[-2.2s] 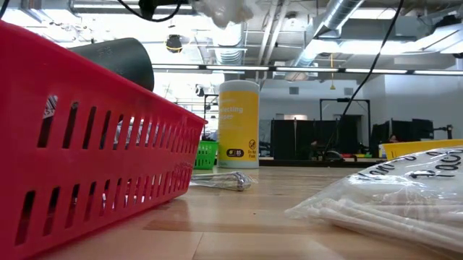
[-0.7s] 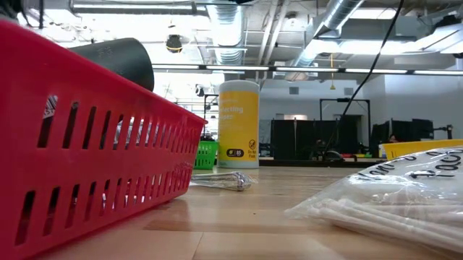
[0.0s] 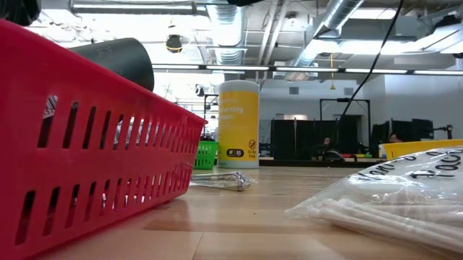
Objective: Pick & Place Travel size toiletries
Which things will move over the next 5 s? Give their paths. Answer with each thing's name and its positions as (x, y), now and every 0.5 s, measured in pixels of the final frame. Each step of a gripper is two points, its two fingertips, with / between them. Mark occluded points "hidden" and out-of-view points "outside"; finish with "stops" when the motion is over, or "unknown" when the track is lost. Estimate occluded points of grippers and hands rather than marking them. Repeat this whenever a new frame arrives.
robot's left gripper: outside outside outside outside outside outside (52, 41)/(39, 27) (112, 36)/(108, 25) (143, 34)/(143, 25) (159, 35)/(159, 26) (159, 34)/(160, 24)
robot's right gripper: (230, 3)/(236, 4) (230, 3)/(236, 5) (230, 3)/(236, 5) (230, 3)/(236, 5) (231, 5)/(237, 7) (261, 47)/(265, 49) (332, 89)/(333, 89) (447, 97)/(438, 99) outside outside outside

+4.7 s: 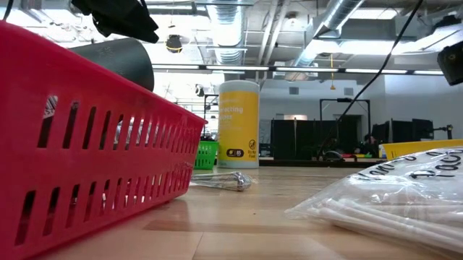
small clear bag of white toiletries: hidden hidden hidden hidden hidden (282, 38) (276, 36) (270, 34) (269, 33) (267, 33) (214, 35)
robot's left gripper: (159, 34)/(159, 25) (160, 34)/(160, 24) (160, 33)/(160, 24) (161, 32)/(161, 23) (171, 28)/(173, 18) (203, 24)/(205, 12) (237, 35)/(240, 22) (244, 22)/(246, 5) (244, 22)/(246, 5) (245, 15)/(245, 14) (238, 28)/(238, 28)
robot's right gripper: outside outside outside outside (365, 58)/(365, 58) (295, 21)/(295, 21) (274, 20)/(274, 20) (270, 26)/(270, 26) (259, 17)/(259, 17) (256, 15)/(256, 15) (256, 14)/(258, 16)

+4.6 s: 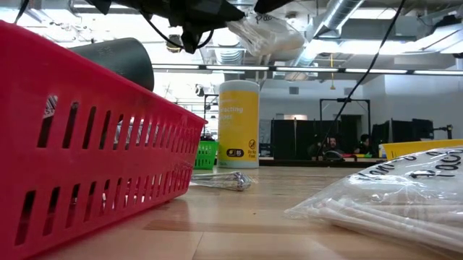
small clear bag of white toiletries: (266, 32) (201, 36) (136, 40) (41, 24) hidden hidden hidden hidden hidden hidden hidden
robot's left gripper: (245, 15)/(245, 14) (230, 31)/(230, 31) (141, 19)/(141, 19) outside outside outside outside outside outside outside outside
robot's right gripper: (257, 15)/(257, 15) (258, 16)/(260, 18) (261, 19)/(263, 22) (262, 21)/(264, 24) (262, 23)/(264, 25) (260, 27)/(263, 29) stops

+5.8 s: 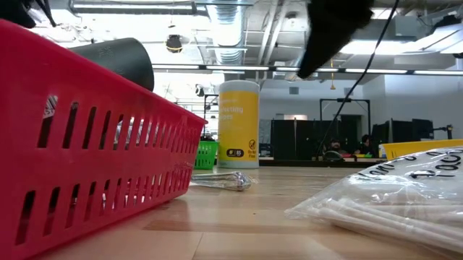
labeled clear bag of cotton swabs: (407, 199) (407, 199) (407, 199) (407, 199) (407, 199) (407, 199) (410, 198) (412, 197) (407, 178) (389, 134) (298, 22)
robot's left gripper: (32, 12)/outside (81, 37)/(78, 27) (97, 41)/(99, 30) (99, 37)/(102, 24) (100, 36)/(102, 23) (100, 35)/(103, 22) (100, 35)/(103, 21) (100, 35)/(103, 21) (100, 35)/(103, 21) (103, 32)/(106, 17) (111, 18)/(114, 1)
robot's right gripper: (300, 78)/(301, 79) (381, 100)/(376, 105) outside outside outside outside outside outside outside (437, 93)/(437, 93) (333, 4)/(333, 4)

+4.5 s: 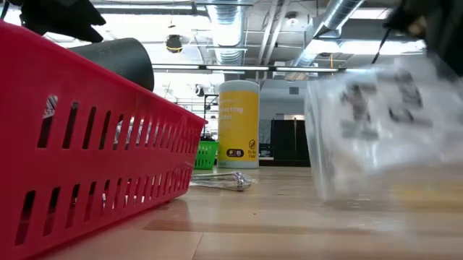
labeled clear bag of cotton swabs: (389, 134) (298, 22) (284, 15) (269, 8) (255, 1) hidden hidden hidden hidden hidden (137, 6)
robot's left gripper: (103, 32)/(106, 17) (111, 18)/(114, 1) outside outside outside outside outside outside outside outside outside
robot's right gripper: (437, 93)/(437, 93) (333, 4)/(333, 4) outside outside outside outside outside outside outside outside outside

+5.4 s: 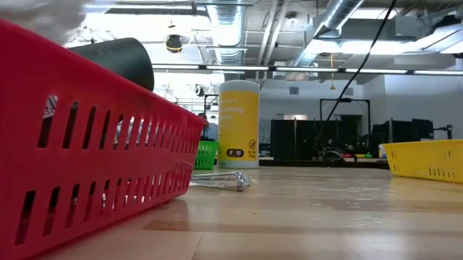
robot's left gripper: outside outside outside outside outside outside outside outside outside (90, 91)/(87, 88) (105, 115)/(101, 116)

